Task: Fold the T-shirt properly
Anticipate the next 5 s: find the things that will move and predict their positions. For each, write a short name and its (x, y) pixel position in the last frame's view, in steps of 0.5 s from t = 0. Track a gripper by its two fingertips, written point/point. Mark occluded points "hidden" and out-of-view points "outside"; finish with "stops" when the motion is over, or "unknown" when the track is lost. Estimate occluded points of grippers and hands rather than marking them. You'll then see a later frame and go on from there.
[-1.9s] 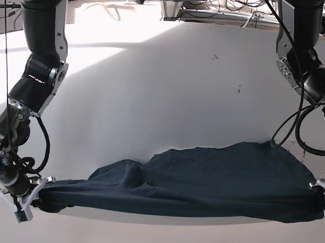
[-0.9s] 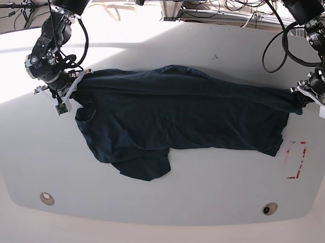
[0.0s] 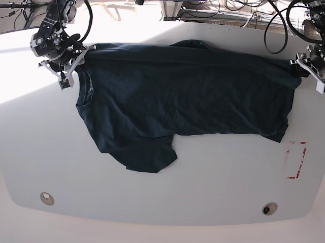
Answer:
robot's left gripper: (300, 81)/(295, 81) (301, 87)/(287, 87) (309, 126)/(294, 125) (313, 144)/(300, 147) (309, 138)/(298, 143) (312, 134)/(301, 139) (300, 129)/(290, 135) (290, 128)/(280, 134) (280, 131)/(270, 136) (274, 130)/(274, 130) (275, 132)/(274, 133)
robot's right gripper: (81, 67)/(72, 69) (88, 80)/(65, 85) (97, 122)/(74, 124) (99, 132)/(80, 131) (102, 130)/(84, 128) (115, 127)/(97, 127) (108, 123)/(106, 123) (108, 123)/(107, 123) (108, 123)/(107, 123) (109, 123)/(107, 123) (104, 123)/(103, 123)

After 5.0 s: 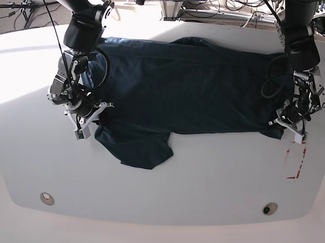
dark teal T-shirt: (180, 94) (179, 120) (178, 146) (190, 177) (203, 208) (196, 208) (190, 201) (185, 168) (176, 131) (171, 115) (168, 107)
robot's left gripper: (275, 132)/(274, 133) (289, 157)/(288, 157) (302, 186)/(301, 186) (317, 220)/(317, 221) outside outside (321, 236)/(321, 237) (305, 184)/(304, 185) (300, 132)/(299, 132) (296, 104)/(296, 104) (290, 93)/(289, 93)
robot's right gripper: (104, 123)/(103, 123) (89, 146)/(87, 146) (71, 177)/(70, 178) (64, 223)/(63, 223) outside outside outside (52, 171)/(50, 172) (62, 116)/(61, 116) (68, 88)/(67, 88) (74, 76)/(73, 77)

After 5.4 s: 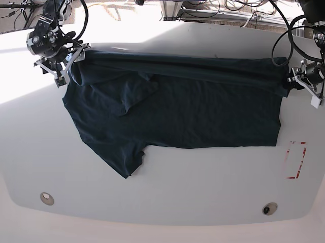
dark teal T-shirt: (165, 103) (164, 97) (164, 97) (164, 97) (163, 97) (162, 95) (163, 89) (164, 83) stops
robot's left gripper: (291, 91)/(286, 92) (296, 100)/(283, 102) (287, 117)/(275, 116) (268, 90)/(262, 91) (270, 74)/(265, 74) (269, 71)/(264, 69) (275, 54)/(270, 51) (284, 48)/(279, 45) (295, 71)/(282, 64) (298, 108)/(284, 102) (298, 131)/(284, 127)
robot's right gripper: (80, 65)/(63, 70) (84, 64)/(57, 71) (83, 86)/(61, 90) (75, 72)/(71, 73) (79, 62)/(74, 63) (74, 58)/(70, 59) (72, 49)/(67, 50) (69, 50)/(64, 51) (70, 62)/(54, 67) (73, 98)/(53, 100) (79, 130)/(62, 129)

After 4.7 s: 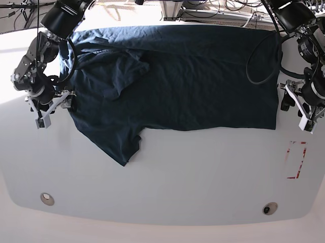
dark teal T-shirt: (165, 82) (165, 82) (165, 82) (165, 82) (165, 82) (166, 82) (166, 82) (165, 82) (163, 85) (164, 79) (166, 70)
robot's left gripper: (297, 120)/(283, 115) (298, 131)/(284, 127) (298, 129)/(284, 125) (294, 128)/(280, 125) (289, 121)/(278, 123) (291, 119)/(278, 126) (273, 127)/(262, 131) (263, 126)/(262, 126) (268, 134)/(267, 134) (272, 125)/(271, 125) (283, 113)/(282, 113)
robot's right gripper: (74, 111)/(55, 112) (82, 129)/(65, 127) (94, 133)/(77, 131) (95, 132)/(86, 131) (96, 131)/(95, 131) (97, 131)/(95, 131) (97, 131)/(95, 131) (93, 131)/(92, 131) (80, 136)/(78, 136) (70, 119)/(68, 119) (67, 102)/(66, 102)

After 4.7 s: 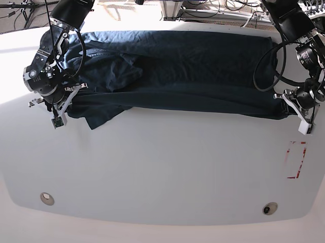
dark teal T-shirt: (166, 73) (166, 66) (166, 61) (166, 58) (166, 58) (166, 58) (165, 59) (157, 77) (154, 80) stops
robot's left gripper: (279, 119)/(278, 119) (282, 105)/(281, 105) (283, 90)/(282, 90) (288, 85)/(278, 82) (284, 100)/(270, 93) (269, 82)/(261, 79) (270, 65)/(265, 63) (271, 83)/(265, 80) (270, 91)/(262, 88) (272, 103)/(261, 98) (279, 107)/(269, 103)
robot's right gripper: (68, 110)/(66, 110) (69, 92)/(67, 93) (73, 75)/(71, 75) (79, 67)/(67, 70) (90, 80)/(70, 84) (86, 73)/(84, 73) (83, 62)/(79, 62) (77, 84)/(73, 84) (75, 101)/(57, 103) (83, 118)/(59, 118) (94, 122)/(72, 123)

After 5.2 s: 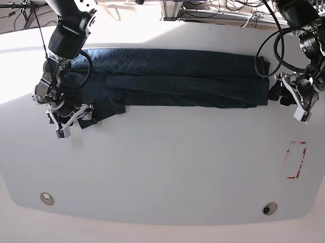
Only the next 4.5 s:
robot's left gripper: (280, 107)/(270, 103) (280, 107)/(270, 103) (280, 107)/(270, 103) (280, 102)/(270, 98) (280, 102)/(270, 99) (280, 102)/(270, 99) (284, 99)/(273, 96) (291, 101)/(281, 99) (292, 101)/(281, 99) (295, 105)/(284, 102)
robot's right gripper: (94, 122)/(73, 123) (101, 117)/(83, 119) (92, 116)/(91, 116) (86, 118)/(85, 118) (95, 95)/(94, 95) (104, 72)/(88, 79) (98, 76)/(81, 85) (102, 80)/(99, 82) (105, 78)/(101, 80) (93, 84)/(89, 86)

